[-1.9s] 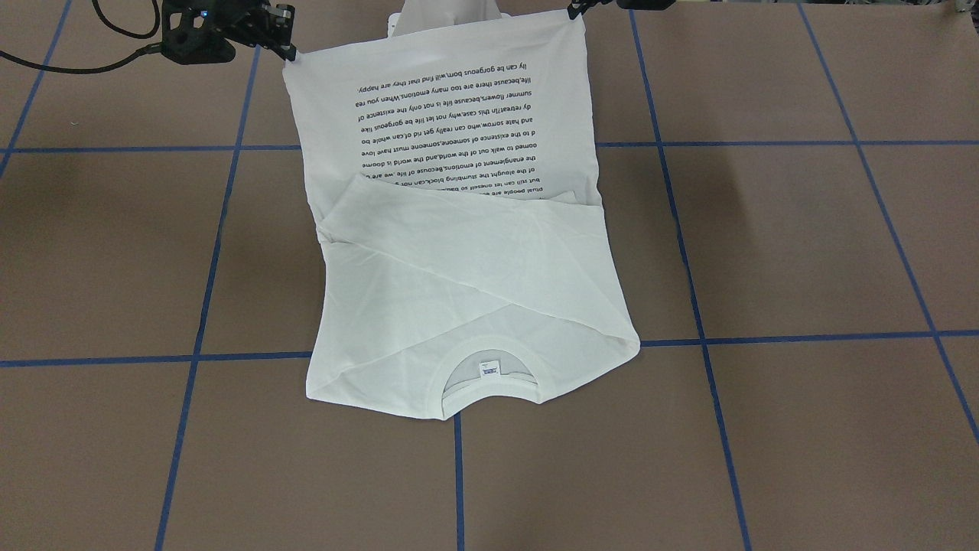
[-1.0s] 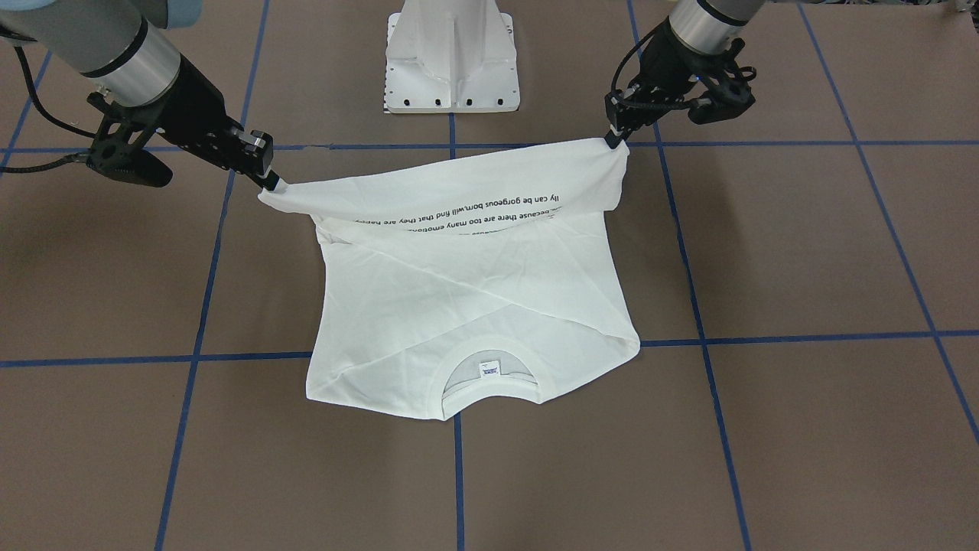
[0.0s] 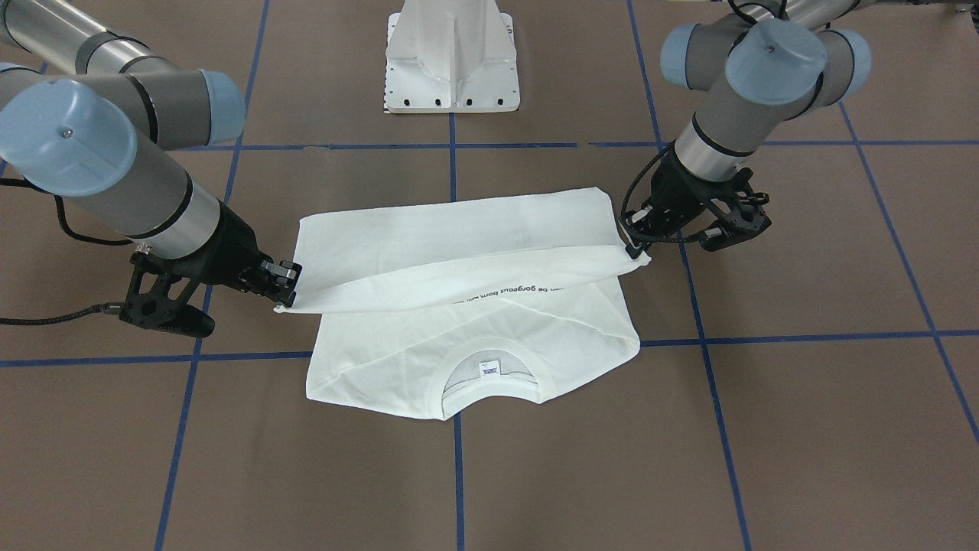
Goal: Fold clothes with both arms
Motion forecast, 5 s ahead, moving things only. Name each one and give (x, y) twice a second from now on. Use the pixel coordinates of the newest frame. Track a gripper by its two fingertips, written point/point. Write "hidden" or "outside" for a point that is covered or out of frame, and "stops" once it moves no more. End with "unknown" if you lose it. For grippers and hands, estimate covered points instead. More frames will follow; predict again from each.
robot's left gripper: (633, 254)/(631, 254) (648, 301)/(646, 302) (644, 309)/(643, 310) (641, 321)/(639, 321) (642, 331)/(640, 332) (667, 335)/(636, 348) (676, 327)/(630, 346) (672, 322)/(626, 341) (671, 312)/(625, 331) (669, 309)/(621, 327) (668, 307)/(620, 324)
robot's right gripper: (290, 299)/(289, 299) (294, 343)/(292, 342) (307, 361)/(305, 361) (320, 362)/(318, 362) (324, 358)/(321, 358) (329, 357)/(282, 354) (316, 324)/(262, 323) (340, 300)/(288, 300) (354, 252)/(306, 249) (348, 240)/(302, 236) (340, 239)/(301, 235)

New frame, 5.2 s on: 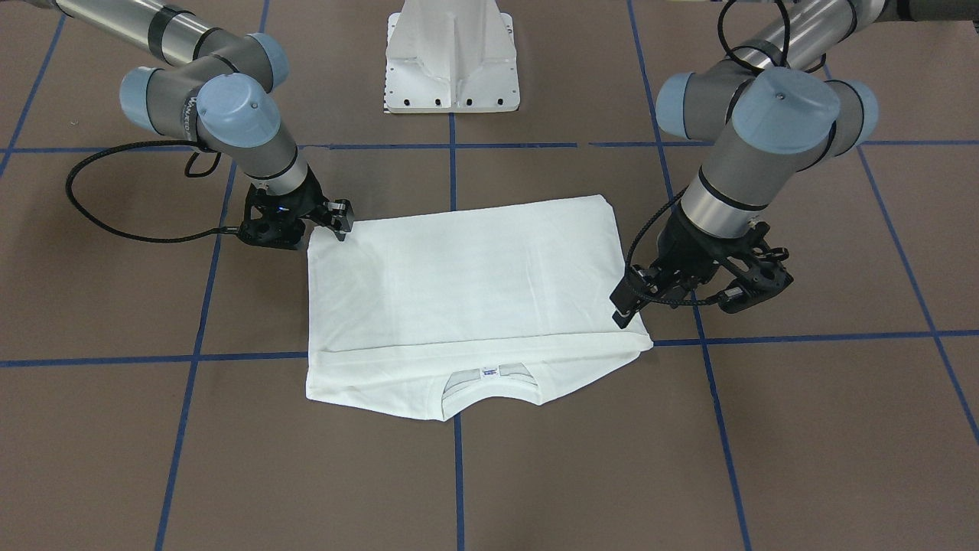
white T-shirt: (471, 305) (471, 305) (436, 292) (397, 278) (370, 243) (344, 207) (325, 180) stops
robot's left gripper: (667, 306)/(620, 323) (667, 305)/(619, 322) (667, 303)/(619, 321) (660, 303)/(610, 321) (657, 300)/(607, 318) (659, 298)/(609, 315) (656, 286)/(605, 302) (655, 283)/(604, 299) (622, 261)/(570, 272) (541, 203)/(495, 216) (504, 159)/(463, 174)
robot's right gripper: (342, 237)/(304, 233) (338, 234)/(314, 232) (305, 222)/(304, 222) (253, 199)/(252, 199) (241, 154)/(240, 154) (246, 92)/(244, 91) (263, 53)/(262, 53) (273, 42)/(271, 42) (305, 65)/(265, 63) (310, 111)/(262, 108) (289, 150)/(241, 145)

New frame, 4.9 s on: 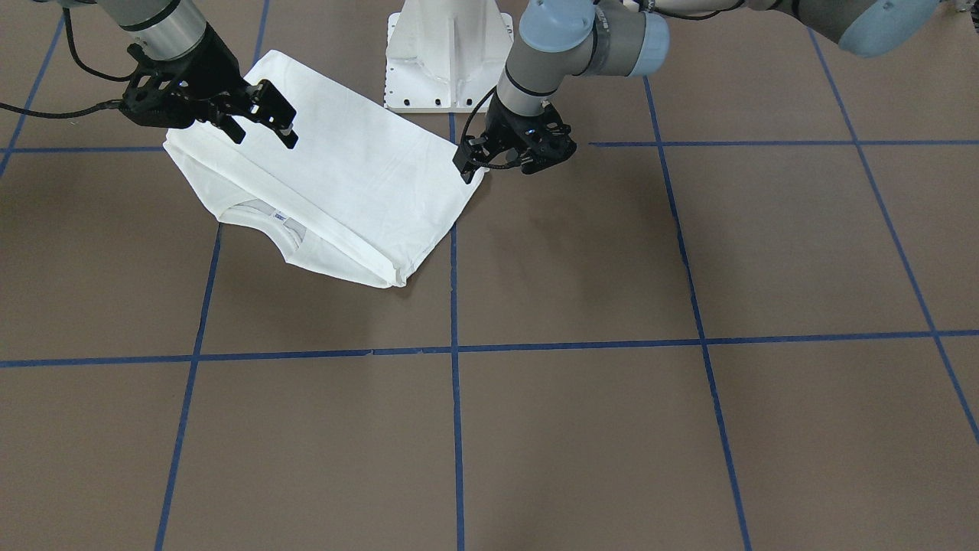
white T-shirt: (326, 173) (326, 173) (326, 173) (326, 173) (326, 173) (326, 173) (326, 175) (327, 177) (366, 216) (408, 257) (433, 289)
robot's left gripper: (508, 165)/(466, 180) (500, 153)/(461, 167) (498, 158)/(461, 171) (492, 163)/(459, 174) (489, 164)/(459, 174) (488, 163)/(459, 173) (472, 166)/(468, 167) (471, 174)/(470, 174) (503, 224)/(503, 224) (556, 298)/(555, 298) (557, 375)/(556, 375)
robot's right gripper: (294, 145)/(245, 141) (285, 157)/(236, 152) (283, 159)/(234, 153) (281, 160)/(232, 154) (278, 162)/(230, 156) (275, 163)/(227, 157) (271, 164)/(223, 157) (267, 166)/(219, 159) (261, 169)/(213, 162) stops

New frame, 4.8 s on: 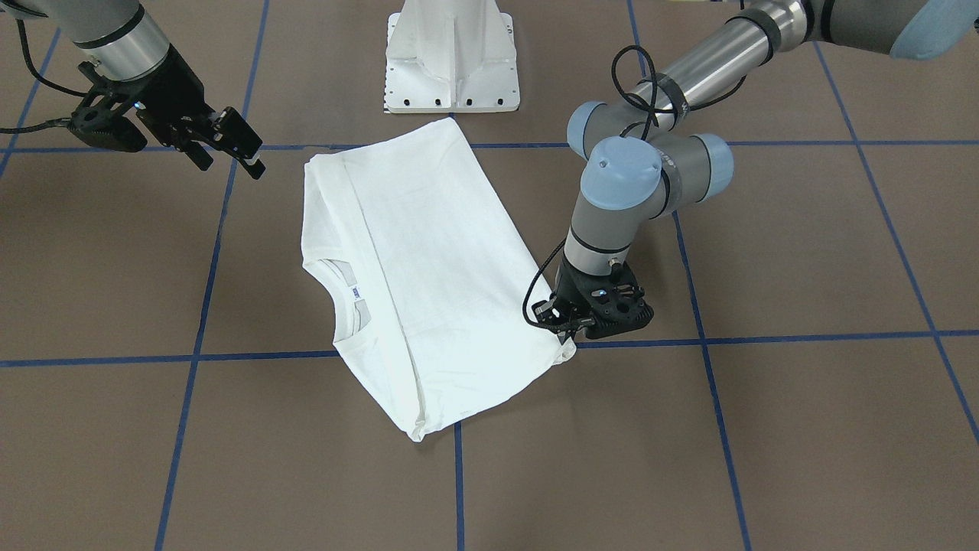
white T-shirt: (430, 279) (437, 300) (443, 321) (449, 337) stops
robot's left gripper: (564, 341)/(563, 341) (546, 401)/(545, 401) (548, 442)/(547, 442) (555, 454)/(549, 454) (586, 460)/(535, 461) (624, 419)/(567, 416) (649, 347)/(591, 342) (655, 298)/(599, 291) (657, 292)/(601, 285) (655, 291)/(599, 284) (648, 288)/(592, 281)
robot's right gripper: (260, 176)/(211, 168) (260, 176)/(212, 169) (262, 177)/(213, 169) (277, 186)/(228, 179) (297, 210)/(243, 208) (318, 255)/(259, 256) (363, 287)/(302, 286) (402, 300)/(345, 299) (411, 297)/(357, 297) (407, 295)/(354, 296) (399, 296)/(345, 297)

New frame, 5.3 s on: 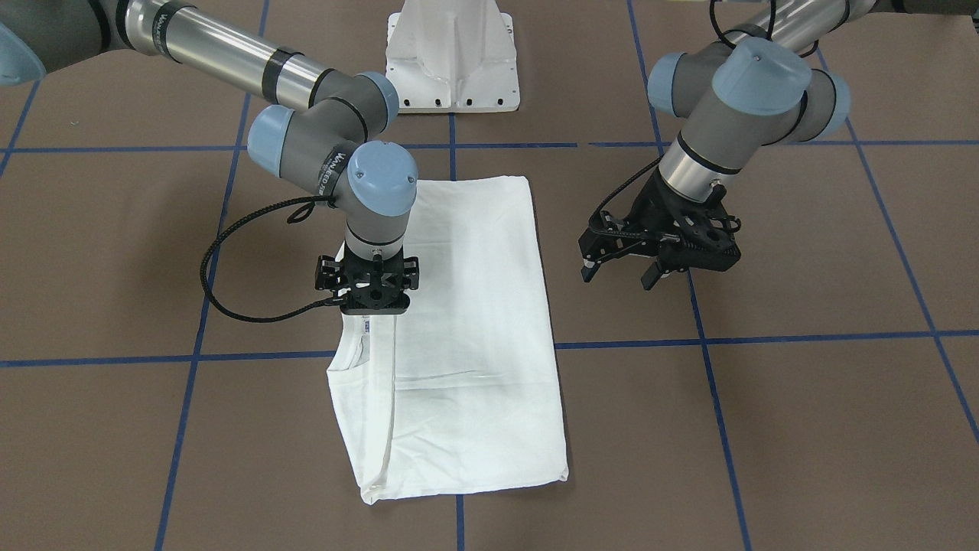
robot's left gripper: (642, 287)/(586, 279) (635, 285)/(580, 277) (626, 281)/(571, 272) (617, 277)/(563, 268) (606, 264)/(554, 259) (557, 205)/(513, 211) (535, 173)/(494, 185) (536, 182)/(499, 194) (526, 187)/(504, 194) (520, 188)/(506, 192) (512, 189)/(511, 189)
robot's right gripper: (392, 296)/(338, 297) (379, 298)/(325, 298) (341, 300)/(284, 302) (316, 282)/(257, 287) (321, 242)/(261, 250) (326, 215)/(265, 222) (330, 208)/(270, 214) (331, 206)/(271, 213) (331, 206)/(271, 213) (332, 205)/(272, 212) (350, 197)/(292, 198)

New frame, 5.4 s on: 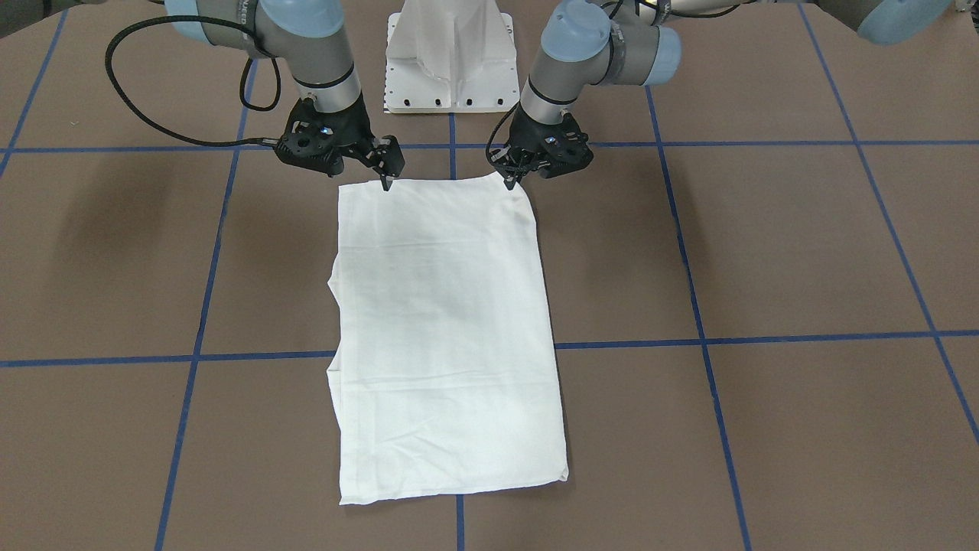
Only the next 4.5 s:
robot's right gripper: (385, 188)/(335, 176) (387, 197)/(344, 175) (388, 201)/(346, 177) (397, 202)/(355, 180) (402, 208)/(361, 187) (393, 207)/(353, 185) (391, 205)/(352, 183) (392, 203)/(352, 181) (390, 202)/(359, 185) (390, 199)/(368, 187)

